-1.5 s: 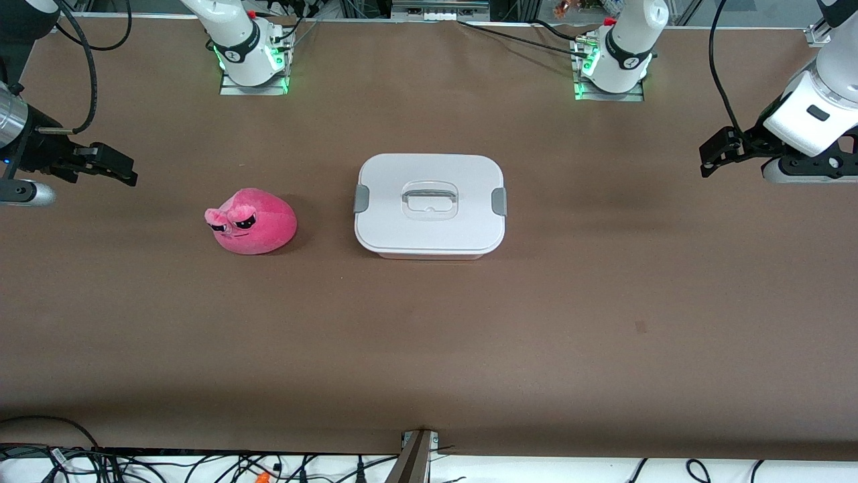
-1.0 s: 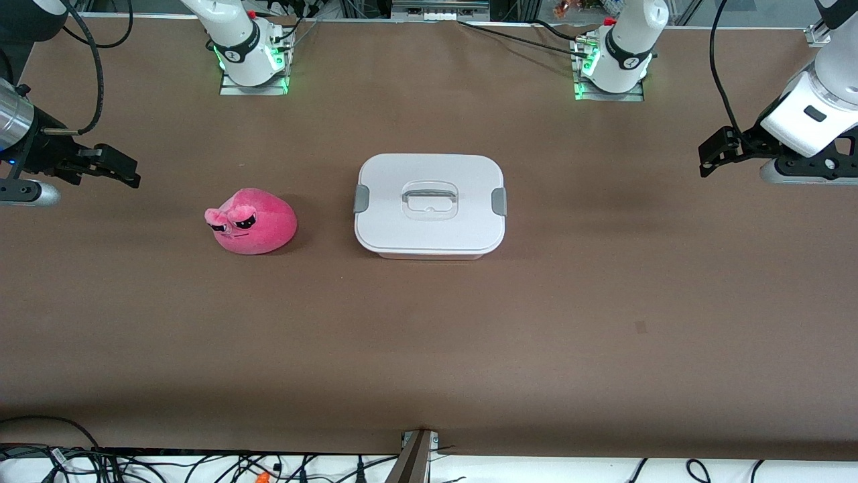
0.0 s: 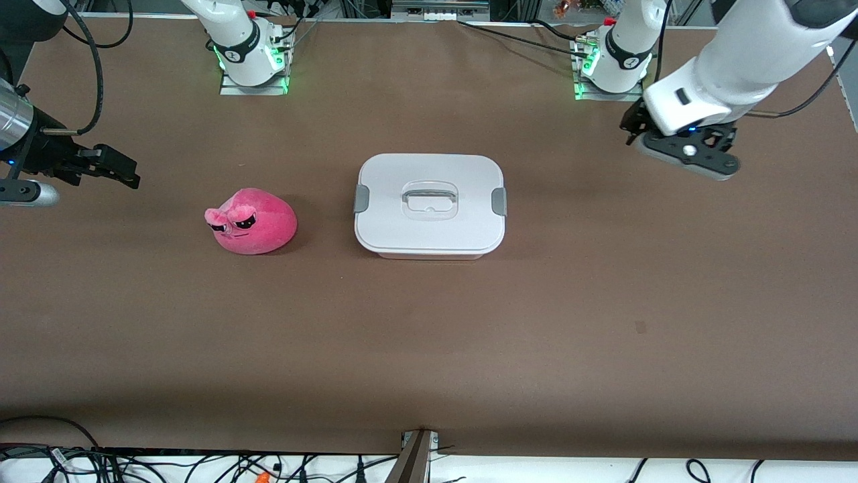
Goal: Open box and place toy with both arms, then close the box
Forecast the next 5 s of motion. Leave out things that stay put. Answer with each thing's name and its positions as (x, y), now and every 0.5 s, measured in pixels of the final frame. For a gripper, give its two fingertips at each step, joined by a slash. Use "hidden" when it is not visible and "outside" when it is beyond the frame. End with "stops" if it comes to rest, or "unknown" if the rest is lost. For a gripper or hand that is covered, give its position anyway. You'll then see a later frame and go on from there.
white lid with handle: (430, 204) (430, 204) (430, 204) (430, 204) (430, 203) (429, 203) (429, 203) (448, 191) (518, 179) (623, 185) (723, 208)
robot's left gripper: (631, 141)/(683, 159) (542, 134)/(577, 166) (470, 167)/(489, 205) (435, 166)/(447, 202) (434, 186)/(441, 209) (435, 197)/(436, 200) (434, 195)/(434, 197) (446, 178)/(447, 181) (515, 165)/(516, 168) (629, 165)/(631, 168) (730, 199)/(732, 202)
robot's right gripper: (82, 181)/(135, 184) (82, 181)/(135, 184) (81, 181)/(134, 184) (80, 181)/(134, 184) (80, 181)/(134, 184) (80, 181)/(134, 185) (102, 187)/(154, 188) (170, 206)/(215, 211) (202, 211)/(245, 216) (214, 216)/(257, 215) (217, 214)/(259, 211)

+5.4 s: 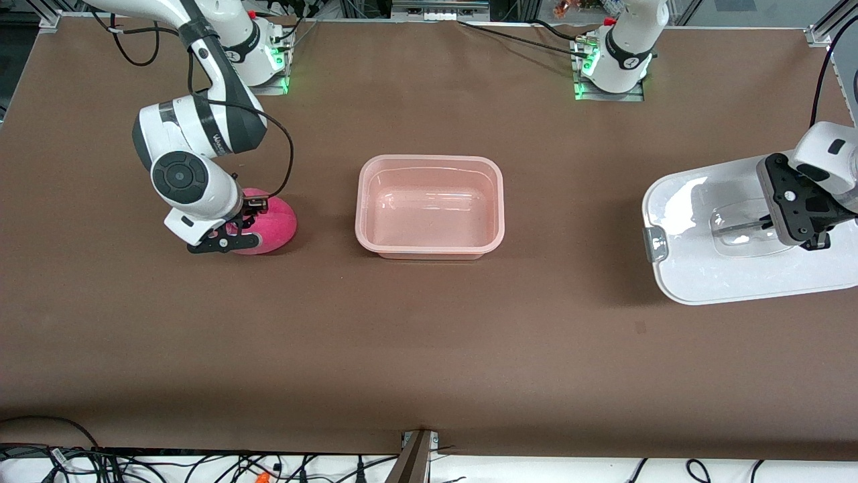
white lid with handle: (755, 228) (755, 229) (754, 229) (752, 229) (751, 229) (751, 228) (751, 228) (751, 227) (738, 225) (681, 212) (577, 191)
pink plush toy: (252, 221) (255, 238) (282, 221) (343, 202) (403, 198) (448, 192) (447, 192) (448, 209) (450, 217) stops
robot's left gripper: (768, 222)/(769, 226) (769, 224)/(770, 228) (767, 224)/(768, 228) (765, 224)/(767, 228) (765, 224)/(766, 228) (763, 223)/(764, 227) (762, 223)/(763, 227) (762, 223)/(763, 227) (759, 222)/(760, 226) (685, 207)/(685, 211) (564, 193)/(563, 196)
robot's right gripper: (226, 214)/(255, 212) (233, 217)/(242, 216) (252, 196)/(257, 196) (330, 171)/(335, 172) (391, 163)/(396, 164) (433, 165)/(437, 167) (426, 177)/(429, 179) (405, 177)/(420, 193) (343, 192)/(373, 213) (241, 204)/(286, 209) (126, 217)/(178, 211)

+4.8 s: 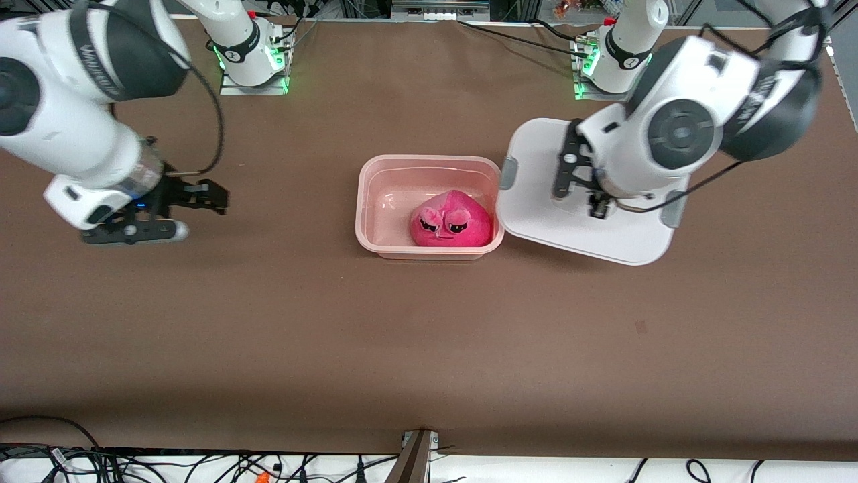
white lid with handle: (594, 192) (548, 189) (502, 187) (456, 184) (445, 179) (431, 188) (428, 201) stops
pink plush toy: (450, 220) (434, 218) (417, 216) (400, 215) (401, 215) (402, 216) hidden hidden hidden hidden hidden
robot's left gripper: (592, 189)/(591, 192) (535, 204)/(534, 207) (483, 196)/(483, 199) (457, 182)/(457, 185) (456, 172)/(455, 175) (419, 181)/(419, 184) (433, 193)/(433, 196) (438, 192)/(438, 195) (433, 197)/(433, 200) (440, 204)/(439, 206) (446, 195)/(445, 198)
robot's right gripper: (167, 213)/(218, 210) (102, 221)/(156, 215) (84, 202)/(138, 198) (85, 202)/(139, 198) (86, 202)/(140, 198) (86, 202)/(140, 198) (87, 202)/(140, 198) (89, 205)/(143, 202) stops

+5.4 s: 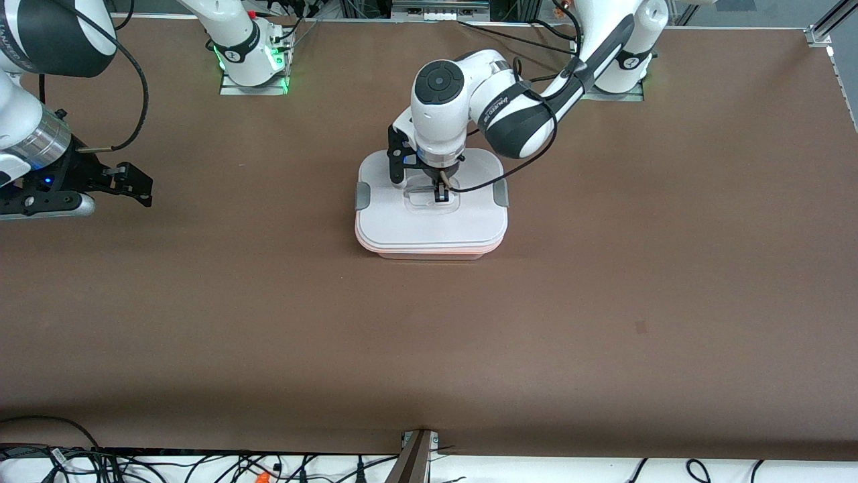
robot's left gripper: (440, 190)/(440, 192) (435, 195)/(435, 198) (437, 194)/(437, 196) (440, 196)/(440, 199) (439, 196)/(439, 198) (438, 193)/(438, 196) (438, 185)/(440, 206) (441, 167)/(447, 202) (511, 158)/(535, 195) (618, 174)/(664, 208) (685, 184)/(742, 202)

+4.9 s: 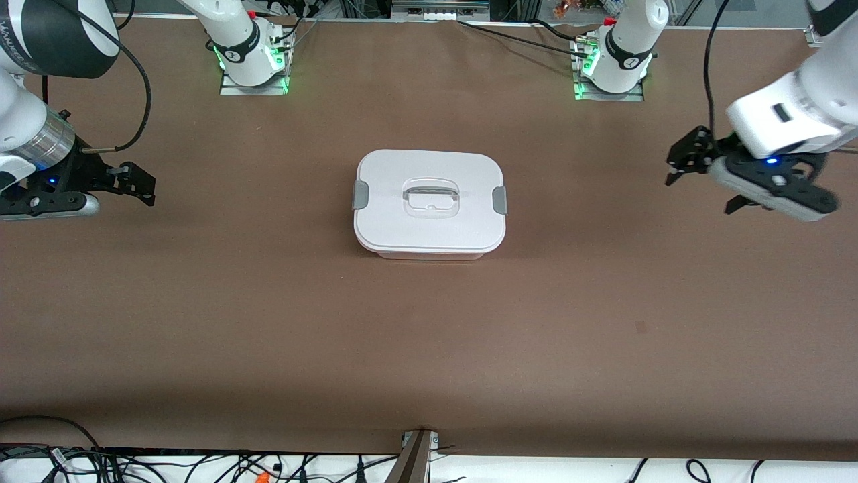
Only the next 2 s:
robot's left gripper: (670, 182)/(725, 207) (704, 181)/(759, 184) stops
robot's right gripper: (97, 204)/(150, 202) (99, 204)/(151, 201) (97, 203)/(150, 200) (85, 192)/(140, 189) (89, 193)/(143, 190)

